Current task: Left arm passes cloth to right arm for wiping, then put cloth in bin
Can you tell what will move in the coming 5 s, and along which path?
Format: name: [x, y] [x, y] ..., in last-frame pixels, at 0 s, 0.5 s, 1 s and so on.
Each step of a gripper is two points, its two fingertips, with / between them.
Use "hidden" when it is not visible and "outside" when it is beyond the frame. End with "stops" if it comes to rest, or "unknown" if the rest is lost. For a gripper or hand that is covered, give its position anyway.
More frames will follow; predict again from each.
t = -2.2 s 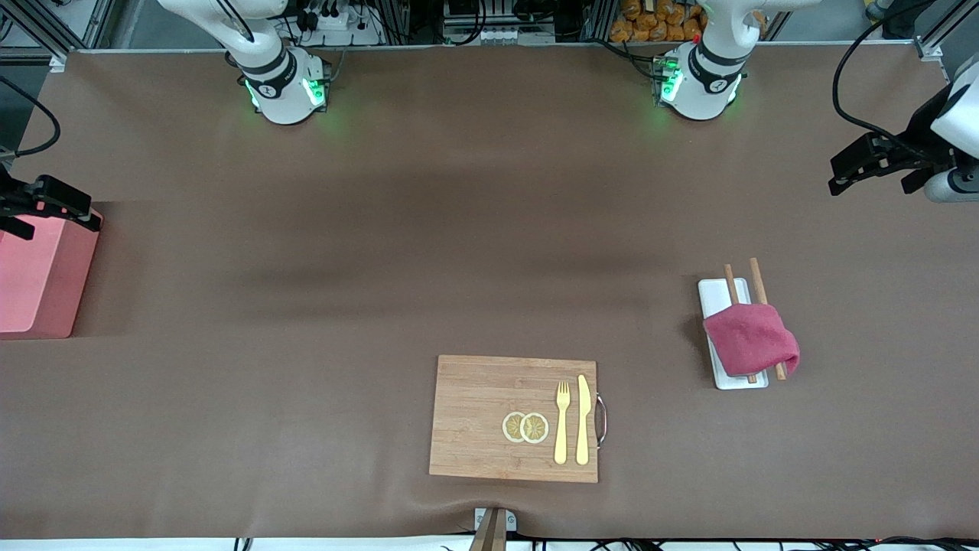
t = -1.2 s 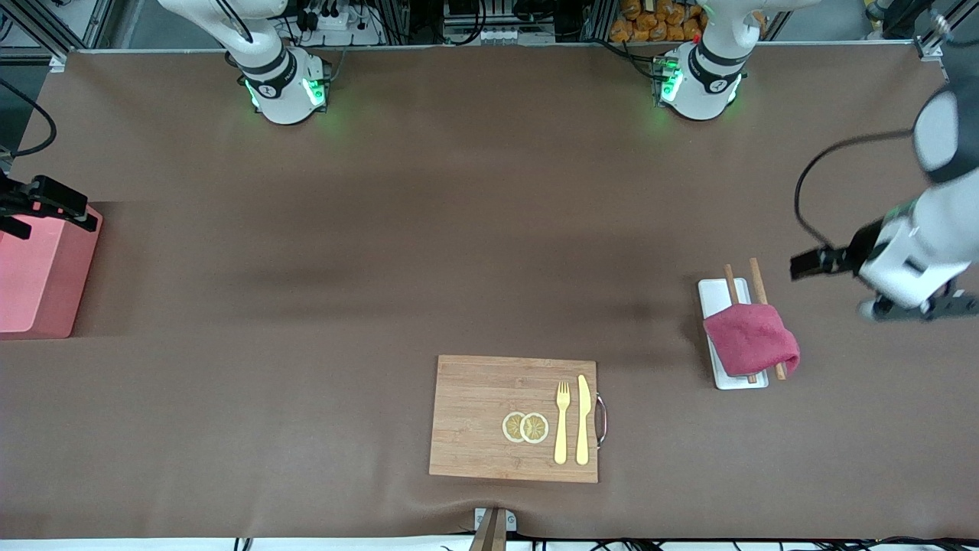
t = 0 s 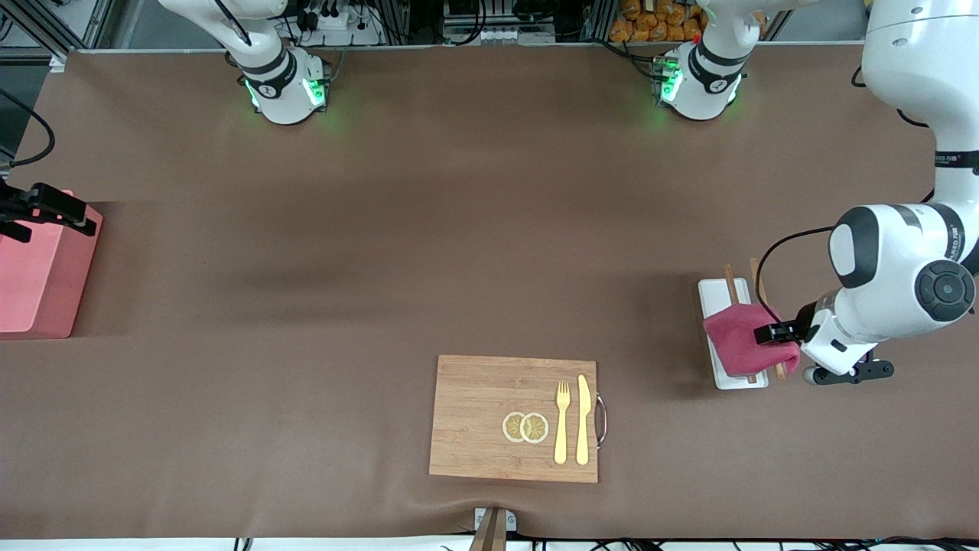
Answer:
pink cloth: [751, 338] [751, 338] [758, 344] [687, 333] [538, 298] [407, 268] [356, 250] stops
robot's left gripper: [760, 340]/[798, 335] [770, 340]/[786, 338] [783, 345]/[785, 345] [704, 331]/[705, 331] [537, 284]/[538, 285] [400, 261]/[402, 261] [347, 244]/[348, 244] [337, 243]/[338, 243] stops
robot's right gripper: [30, 236]/[91, 230] [30, 236]/[90, 230] [39, 237]/[98, 231] [73, 226]/[129, 222] [175, 192]/[215, 211] [267, 204]/[294, 241] [300, 245]/[318, 287] [316, 232]/[336, 274] [320, 212]/[343, 252] [349, 216]/[362, 239] [348, 231]/[350, 234]

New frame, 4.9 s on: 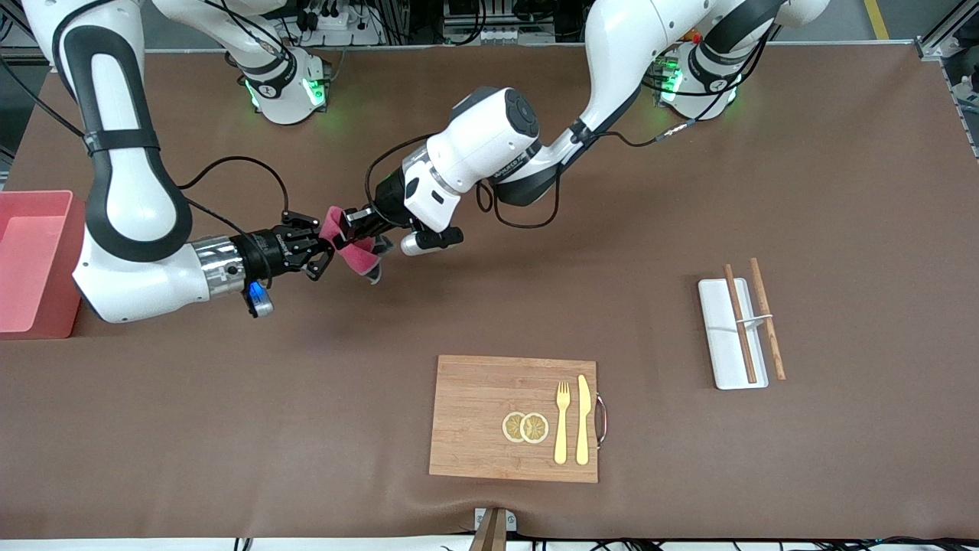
pink cloth: [352, 245] [346, 260] [350, 283] [266, 287] [173, 290] [154, 296] [232, 297] [307, 284] [341, 268] [273, 266] [149, 258]
robot's left gripper: [336, 245]/[337, 245] [332, 256]/[360, 250] [469, 277]/[506, 255] [625, 277]/[676, 263] [727, 265]/[783, 254] [763, 248]/[823, 238] [808, 225]/[873, 218] [812, 214]/[878, 206] stops
robot's right gripper: [351, 230]/[352, 233] [339, 249]/[341, 251] [342, 277]/[343, 278] [277, 290]/[280, 290] [155, 294]/[158, 294] [129, 300]/[131, 299] [214, 303]/[217, 303] [343, 280]/[346, 280] [366, 259]/[369, 259] [252, 272]/[254, 273] [138, 263]/[141, 263]

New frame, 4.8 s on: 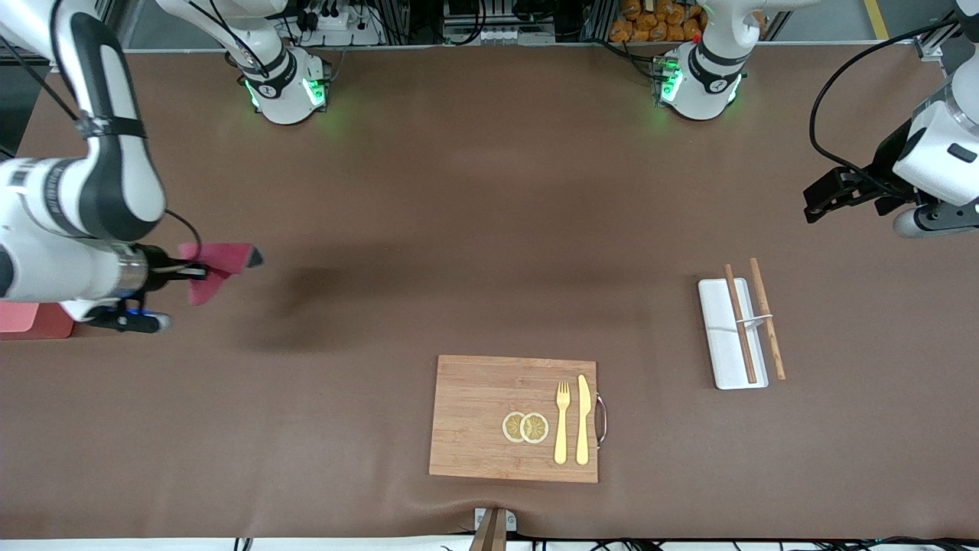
pink cloth: [216, 268] [91, 248] [38, 239] [10, 244] [19, 266] [21, 275] stops
robot's right gripper: [202, 269]/[205, 269] [65, 252]/[68, 251] outside outside outside/[13, 272] outside/[3, 261] outside outside/[25, 250] [57, 262]/[108, 251] [150, 223]/[205, 226] [135, 213]/[188, 217]

